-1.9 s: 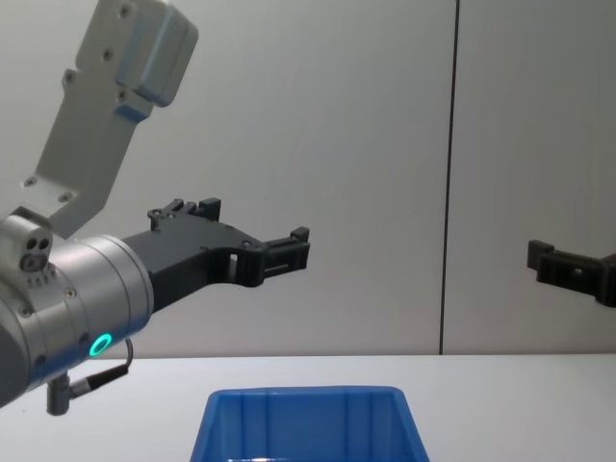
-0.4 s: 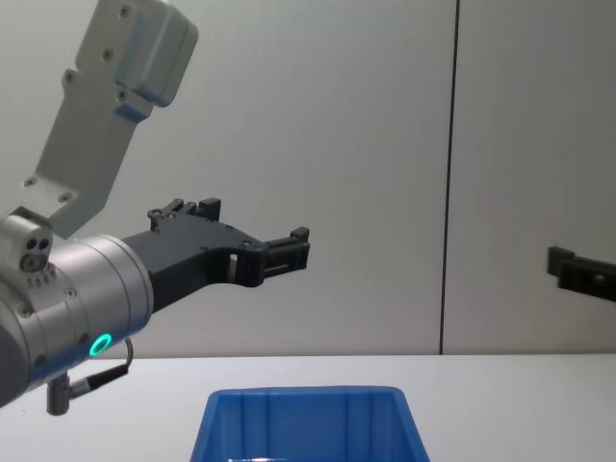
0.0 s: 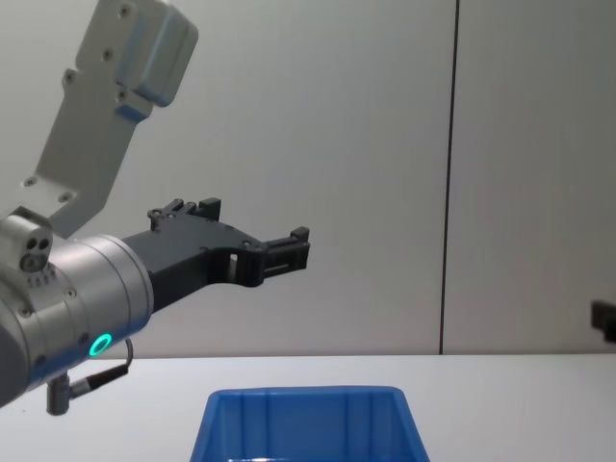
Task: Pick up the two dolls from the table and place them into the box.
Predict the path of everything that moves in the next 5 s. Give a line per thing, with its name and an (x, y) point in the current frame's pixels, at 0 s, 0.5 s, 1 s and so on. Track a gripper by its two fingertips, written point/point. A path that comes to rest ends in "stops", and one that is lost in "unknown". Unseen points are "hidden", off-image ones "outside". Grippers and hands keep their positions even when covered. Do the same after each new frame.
pink toy pig: hidden hidden hidden hidden (607, 444) (565, 413) (495, 362) (398, 386) hidden hidden hidden
robot's right gripper: (594, 313)/outside outside outside outside outside outside (531, 368)/(558, 355) (404, 381)/(430, 364) (310, 445)/(364, 401) (340, 436)/(408, 385) outside/(511, 414)

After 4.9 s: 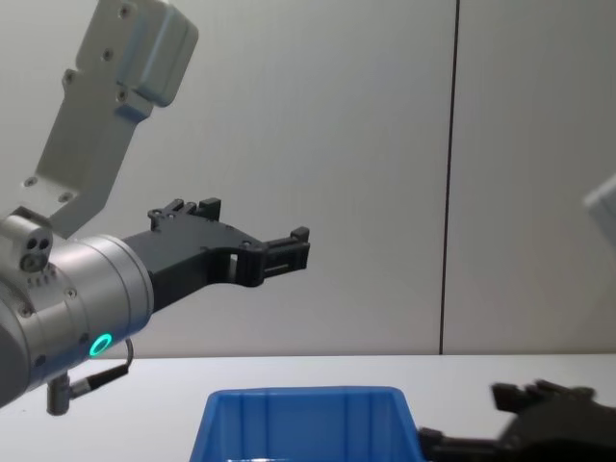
brown toy horse: hidden hidden hidden hidden hidden (502, 414) (465, 363) hidden hidden hidden hidden
robot's left gripper: (211, 219)/(293, 245) (211, 219)/(293, 245) (211, 219)/(293, 245) (211, 219)/(293, 245) (211, 219)/(293, 245) (211, 219)/(293, 245) (211, 219)/(293, 245) (211, 219)/(293, 245) (211, 219)/(293, 245) (211, 219)/(293, 245) (159, 238)/(241, 266)
robot's right gripper: (422, 452)/(491, 404) outside/(565, 442) outside outside outside (520, 456)/(550, 437) (412, 364)/(443, 346) (321, 390)/(369, 360) (319, 386)/(391, 346) (410, 373)/(478, 339) (451, 369)/(518, 336)

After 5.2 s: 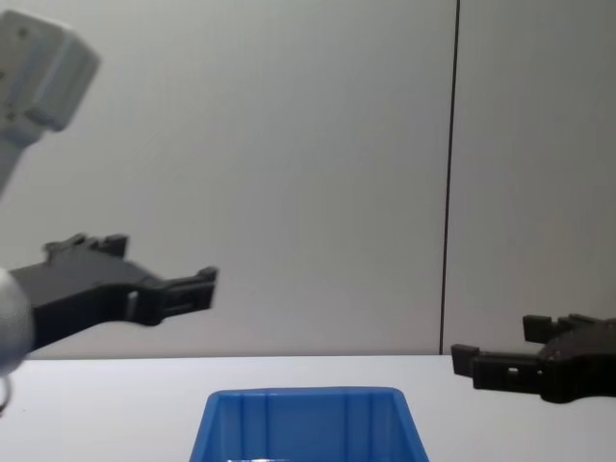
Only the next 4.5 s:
blue rounded toy: hidden hidden hidden hidden hidden hidden hidden (141, 428) (206, 346) hidden
robot's left gripper: (117, 260)/(201, 288) (56, 341)/(142, 370) (53, 437)/outside outside outside outside outside (133, 441)/(164, 458) (203, 339)/(249, 363) (226, 307)/(297, 342)

